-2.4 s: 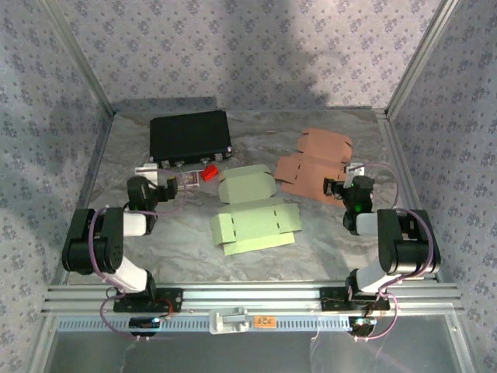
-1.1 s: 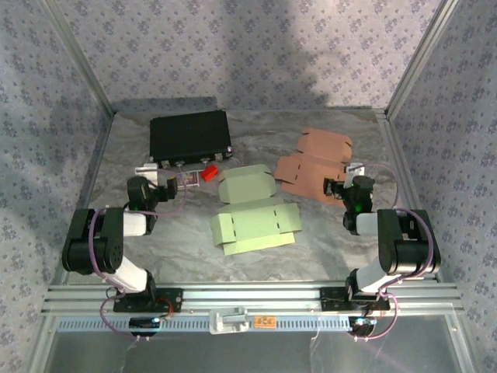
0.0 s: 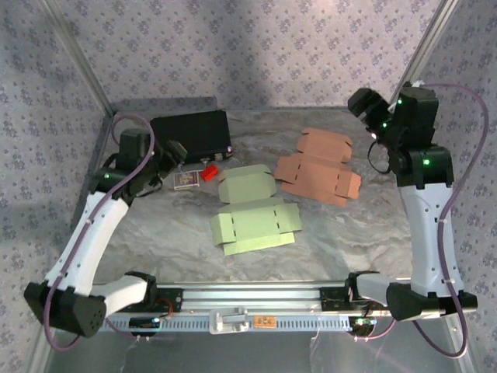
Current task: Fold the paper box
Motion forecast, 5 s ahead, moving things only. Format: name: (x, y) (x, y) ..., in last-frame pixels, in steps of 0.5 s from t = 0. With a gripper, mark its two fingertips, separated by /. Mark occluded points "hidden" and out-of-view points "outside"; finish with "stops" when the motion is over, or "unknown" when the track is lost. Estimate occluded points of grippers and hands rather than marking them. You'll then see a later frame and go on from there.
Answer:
green paper box: (253, 211) (253, 211) (253, 211) (253, 211) (252, 210) (253, 206) (258, 200) (261, 198) (260, 198) (259, 195) (263, 187)
flat orange paper box: (319, 166) (319, 166) (319, 166) (319, 166) (319, 166) (322, 165) (329, 164) (333, 164) stops
robot's left gripper: (164, 169)/(180, 153) (192, 216)/(208, 206) (210, 251)/(220, 236) (224, 246)/(228, 233) (224, 241)/(227, 233) (224, 231)/(224, 231) (239, 218)/(239, 217) (240, 219)/(240, 219) (239, 220)/(239, 220) (238, 220)/(238, 220) (236, 225)/(237, 212)
robot's right gripper: (358, 97)/(378, 117) (322, 161)/(336, 174) (294, 214)/(308, 228) (292, 216)/(303, 231) (291, 215)/(302, 231) (291, 215)/(301, 231) (278, 226)/(285, 241) (273, 217)/(278, 229) (271, 217)/(273, 226) (271, 214)/(272, 218) (272, 206)/(272, 207)

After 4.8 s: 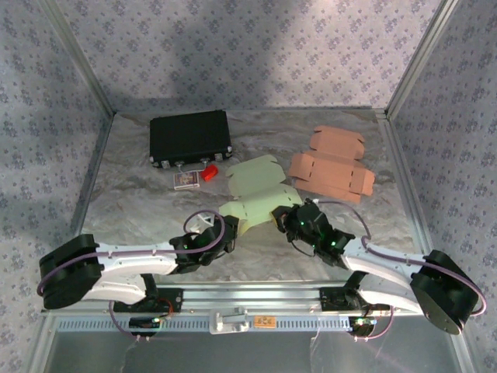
green paper box: (258, 194) (272, 180) (281, 190) (261, 202) (250, 201) (250, 200) (248, 200) (244, 198) stops
robot's left gripper: (237, 220)/(237, 219) (219, 206)/(219, 186) (182, 194)/(187, 173) (197, 180)/(206, 163) (216, 185)/(225, 172) (221, 181)/(228, 170) (185, 185)/(193, 174) (184, 203)/(191, 198) (187, 204)/(195, 203) (188, 201)/(198, 200) (192, 199)/(201, 197)
robot's right gripper: (272, 211)/(272, 212) (281, 172)/(282, 172) (289, 167)/(289, 168) (252, 174)/(252, 175) (244, 168)/(245, 168) (245, 168)/(245, 168) (243, 167)/(243, 168) (236, 172)/(236, 173) (233, 175)/(234, 176) (231, 170)/(233, 174) (231, 169)/(232, 170)

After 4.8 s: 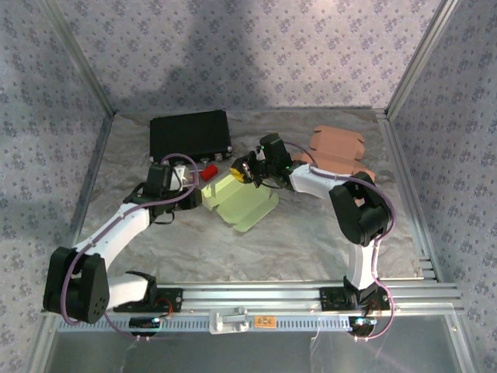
robot's left gripper: (190, 198)/(200, 197) (193, 199)/(202, 197) (187, 195)/(196, 194) (194, 199)/(202, 200) (208, 197)/(216, 199) (215, 197)/(221, 200) (216, 194)/(223, 195) (216, 192)/(223, 193) (217, 191)/(221, 191) (218, 192)/(223, 192) (217, 191)/(218, 190)

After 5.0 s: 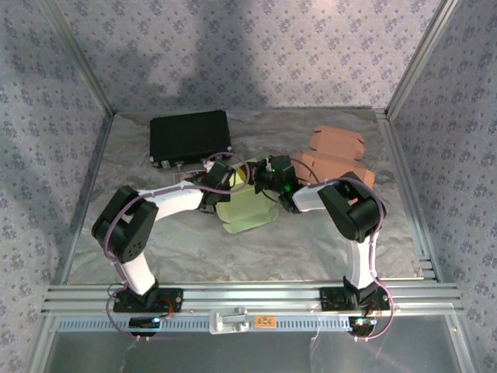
green paper box: (245, 195) (245, 194) (242, 194) (242, 198) (244, 197) (245, 197) (246, 196) (248, 194) (250, 183) (249, 173) (248, 171)
robot's left gripper: (217, 191)/(218, 191) (216, 183)/(217, 183) (211, 188)/(212, 188) (211, 193)/(212, 193) (213, 192)/(214, 192) (214, 191)/(215, 191) (216, 190)/(217, 190) (217, 190)/(218, 190) (220, 182)/(221, 182) (226, 172)/(226, 172) (226, 173)/(227, 172)
robot's right gripper: (238, 168)/(238, 169) (252, 152)/(256, 165) (268, 137)/(276, 147) (254, 152)/(264, 158) (247, 155)/(259, 161) (242, 153)/(253, 159) (263, 172)/(275, 179) (255, 174)/(263, 178) (279, 139)/(288, 145) (285, 137)/(289, 141) (269, 142)/(273, 145)

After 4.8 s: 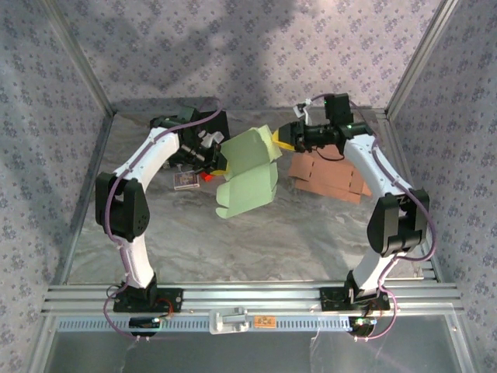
green paper box: (248, 170) (247, 172) (248, 173) (250, 176) (253, 178) (256, 177) (257, 182) (259, 183) (257, 186) (256, 184) (261, 195)
robot's left gripper: (226, 173)/(227, 172) (226, 173)/(227, 173) (225, 175)/(226, 175) (224, 178)/(224, 177) (226, 179)/(227, 179) (228, 179)/(229, 178) (231, 179)/(232, 178) (233, 180)/(234, 179) stops
robot's right gripper: (273, 138)/(277, 142) (266, 144)/(270, 147) (263, 148)/(267, 149) (266, 152)/(266, 152) (269, 153)/(270, 153) (271, 150)/(271, 149) (272, 150)/(275, 149) (275, 150)/(276, 149) (276, 161)/(284, 157) (273, 165)/(282, 162) (282, 161)/(282, 161)

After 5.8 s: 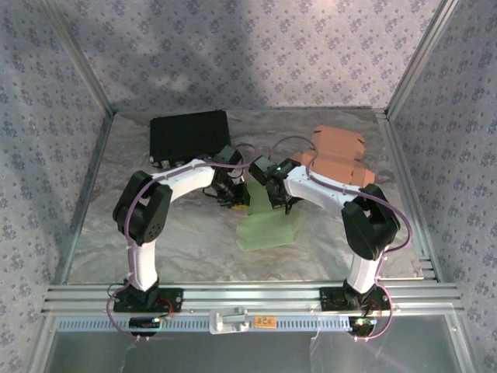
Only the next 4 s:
robot's left gripper: (243, 207)/(247, 206) (243, 197)/(250, 196) (244, 196)/(249, 194) (245, 197)/(249, 196) (249, 195)/(249, 195) (248, 196)/(248, 196) (245, 197)/(250, 197) (245, 201)/(251, 200) (245, 205)/(248, 203)

